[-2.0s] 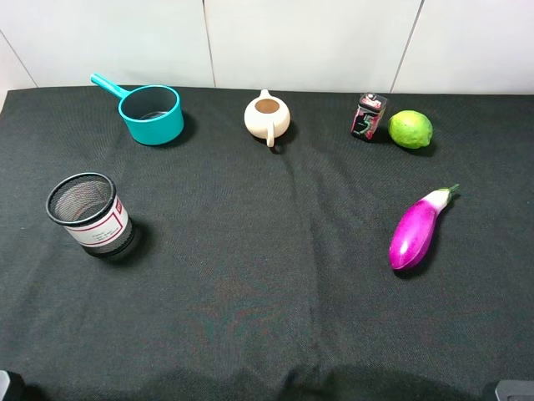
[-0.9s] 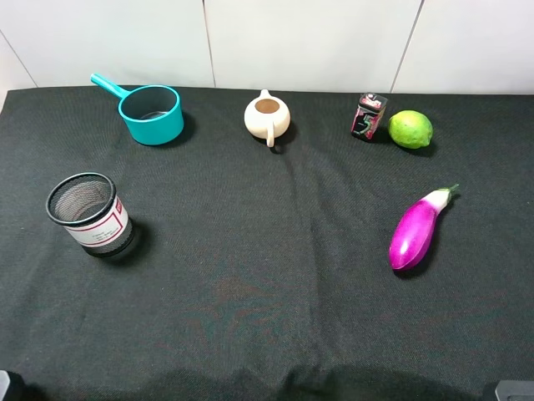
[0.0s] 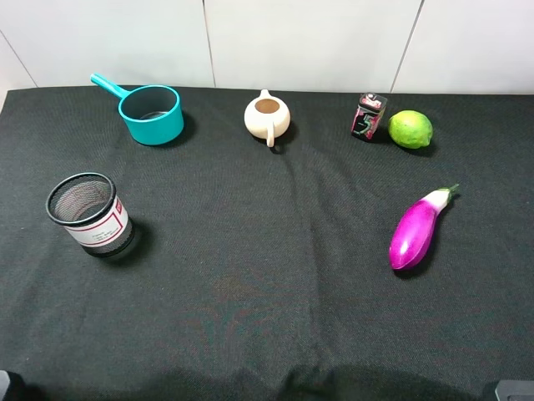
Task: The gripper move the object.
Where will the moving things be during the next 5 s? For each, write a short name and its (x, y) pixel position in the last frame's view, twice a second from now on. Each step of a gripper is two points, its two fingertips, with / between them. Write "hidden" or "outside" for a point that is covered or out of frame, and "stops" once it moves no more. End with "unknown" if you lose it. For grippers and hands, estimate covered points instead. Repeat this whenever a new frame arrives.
black robot gripper: outside outside outside outside (13, 80)/(83, 84) (68, 81)/(126, 94) (96, 82)/(147, 94) (114, 99)/(161, 110) (135, 112)/(180, 127) (153, 125)/(196, 144) (160, 129)/(188, 141)

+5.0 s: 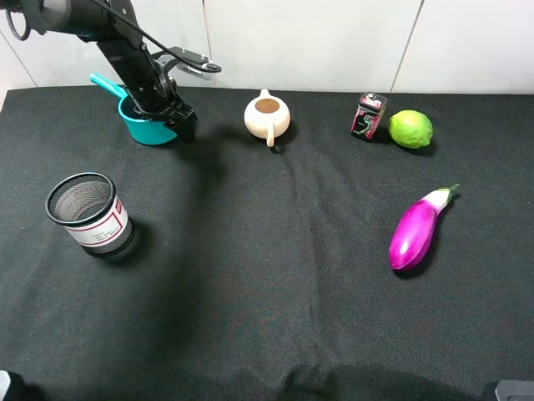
teal saucepan: (147, 112) (149, 117) (149, 117) (147, 118) (142, 101) (140, 84) (187, 100) (245, 126) (295, 159) (325, 188) (331, 195)
black robot gripper: (161, 129)/(188, 140) (178, 133)/(182, 136) (177, 129)/(181, 132) (175, 129)/(179, 133) (171, 113)/(175, 117) (170, 97)/(174, 101) (215, 118)/(219, 123) (270, 152)/(274, 157) (318, 195)/(321, 201) (346, 233)/(349, 238) (349, 240)/(352, 246)

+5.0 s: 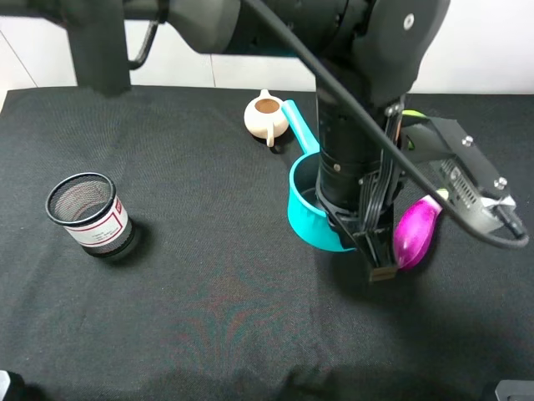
teal saucepan: (330, 194) (332, 208) (333, 224) (335, 229) (336, 233) stops
black robot gripper: (349, 240)/(352, 246) (346, 252)/(350, 259) (345, 265)/(348, 272) (344, 269)/(347, 276) (344, 267)/(348, 280) (341, 254)/(349, 291) (335, 241)/(346, 301) (330, 229)/(344, 299) (326, 218)/(343, 288) (321, 206)/(340, 276) (296, 180)/(309, 226)

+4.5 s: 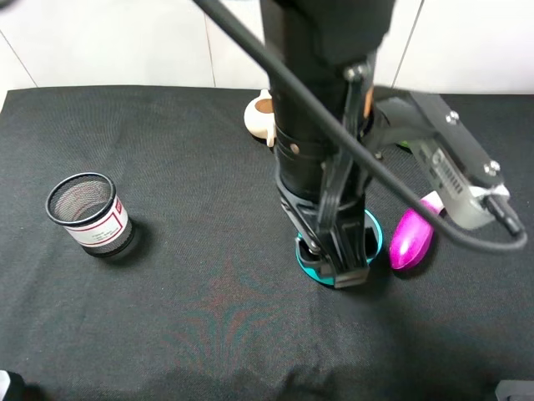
black robot gripper: (322, 207)/(341, 278) (297, 181)/(311, 228) (271, 155)/(280, 179) (240, 131)/(244, 136) (175, 127)/(178, 132) (96, 144)/(98, 149) (53, 160)/(53, 167) outside outside outside outside

